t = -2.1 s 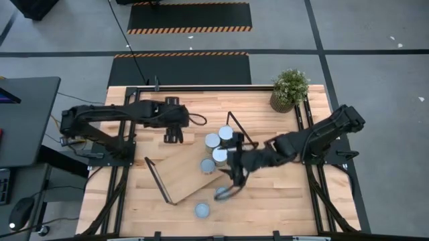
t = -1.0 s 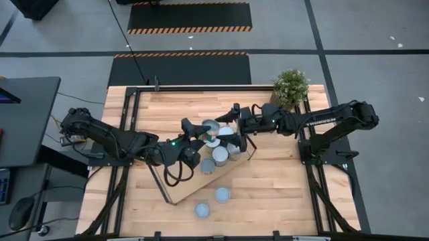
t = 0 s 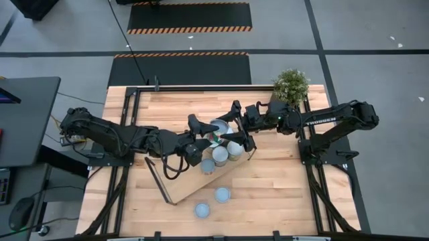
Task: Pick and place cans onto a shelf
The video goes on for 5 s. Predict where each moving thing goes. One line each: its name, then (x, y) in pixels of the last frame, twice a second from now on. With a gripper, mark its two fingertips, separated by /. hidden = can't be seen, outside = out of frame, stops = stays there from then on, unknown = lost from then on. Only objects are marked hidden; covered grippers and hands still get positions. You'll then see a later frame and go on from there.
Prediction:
small can with colourful label: (218, 131) (221, 131) (220, 134) (219, 137) (218, 139) (216, 139) (205, 144) (194, 144) (185, 142) (186, 140) (186, 138)
robot's left gripper: (219, 125)/(217, 137) (214, 127)/(215, 145) (209, 125)/(212, 147) (217, 129)/(218, 151) (219, 131)/(219, 148) (217, 132)/(216, 148) (200, 134)/(200, 149) (193, 140)/(193, 154) (186, 134)/(186, 147) (185, 119)/(185, 132) (186, 125)/(185, 136)
robot's right gripper: (220, 136)/(215, 121) (223, 137)/(218, 121) (224, 143)/(223, 125) (220, 146)/(219, 129) (218, 147)/(217, 129) (219, 146)/(219, 126) (229, 142)/(232, 120) (231, 146)/(233, 125) stops

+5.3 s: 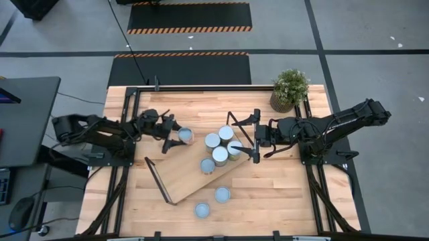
small can with colourful label: (186, 137) (188, 143) (190, 148) (192, 150) (192, 150) (192, 150) (192, 150) (192, 150) (193, 150) (197, 151) (198, 150)
robot's left gripper: (187, 132)/(186, 143) (190, 139)/(188, 152) (194, 142)/(191, 156) (197, 141)/(195, 158) (198, 140)/(196, 157) (197, 135)/(194, 152) (186, 128)/(186, 145) (185, 134)/(184, 150) (184, 134)/(185, 149) (189, 134)/(190, 150) (189, 131)/(190, 147)

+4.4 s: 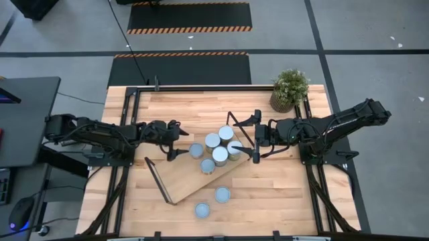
small silver-topped can: (223, 195) (223, 195) (223, 195) (223, 195) (223, 195) (223, 195) (223, 195) (223, 195) (222, 194) (217, 191) (199, 184)
robot's left gripper: (189, 135)/(189, 151) (189, 133)/(190, 149) (191, 135)/(189, 150) (193, 137)/(192, 154) (195, 150)/(195, 169) (193, 160)/(193, 178) (188, 163)/(189, 181) (188, 162)/(192, 177) (189, 160)/(193, 176) (193, 165)/(194, 181) (193, 148)/(193, 168)
robot's right gripper: (231, 147)/(233, 126) (233, 150)/(233, 128) (237, 163)/(233, 140) (240, 161)/(239, 140) (247, 165)/(243, 145) (238, 186)/(230, 166) (228, 201)/(219, 183) (225, 204)/(216, 187) (226, 204)/(217, 189) (217, 201)/(210, 187) (199, 193)/(194, 178)

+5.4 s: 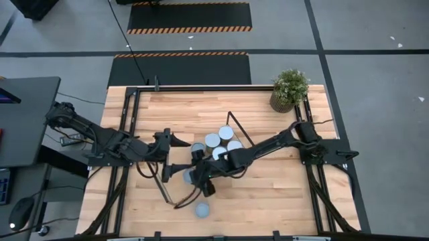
small silver-topped can: (202, 210) (202, 210) (202, 210) (202, 210) (202, 210) (202, 210) (202, 210) (201, 209) (200, 208) (195, 206) (190, 203)
robot's left gripper: (191, 146)/(192, 166) (190, 146)/(192, 165) (190, 146)/(192, 165) (190, 145)/(192, 164) (189, 144)/(191, 163) (186, 144)/(190, 162) (187, 139)/(191, 156) stops
robot's right gripper: (191, 184)/(187, 169) (193, 179)/(189, 164) (194, 180)/(190, 164) (197, 181)/(192, 165) (201, 187)/(194, 170) (214, 218)/(205, 201) (206, 222)/(198, 206) (204, 220)/(196, 206) (206, 214)/(198, 200) (202, 214)/(196, 201) (190, 203)/(190, 189)

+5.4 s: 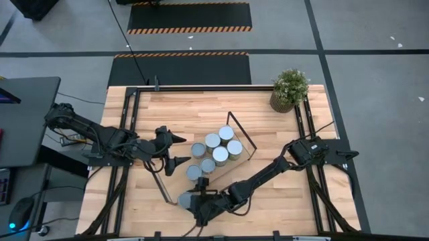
small silver-topped can: (186, 201) (186, 206) (183, 211) (183, 204) (185, 196) (184, 193) (183, 191) (182, 191) (182, 190) (181, 192) (180, 193)
robot's right gripper: (186, 209)/(187, 193) (184, 216)/(187, 200) (182, 218)/(184, 202) (181, 217)/(183, 201) (182, 201)/(188, 186) (179, 197)/(186, 183) (179, 198)/(185, 183) (179, 198)/(186, 184) (178, 198)/(185, 182) (178, 204)/(184, 185) (179, 208)/(183, 189)

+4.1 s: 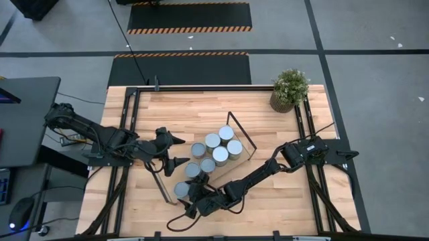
robot's left gripper: (185, 142)/(190, 159) (185, 142)/(190, 159) (185, 142)/(190, 159) (185, 142)/(190, 159) (185, 142)/(190, 159) (184, 142)/(189, 159) (182, 147)/(189, 163) (191, 149)/(195, 167) (198, 149)/(198, 170) (191, 145)/(193, 164) (177, 132)/(180, 150)
robot's right gripper: (178, 199)/(185, 182) (178, 204)/(185, 186) (180, 208)/(183, 189) (184, 200)/(183, 184) (183, 196)/(184, 179) (194, 201)/(193, 183) (220, 184)/(221, 166) (238, 181)/(240, 163) (251, 173)/(252, 152) (260, 167)/(259, 147) (267, 162)/(264, 142)

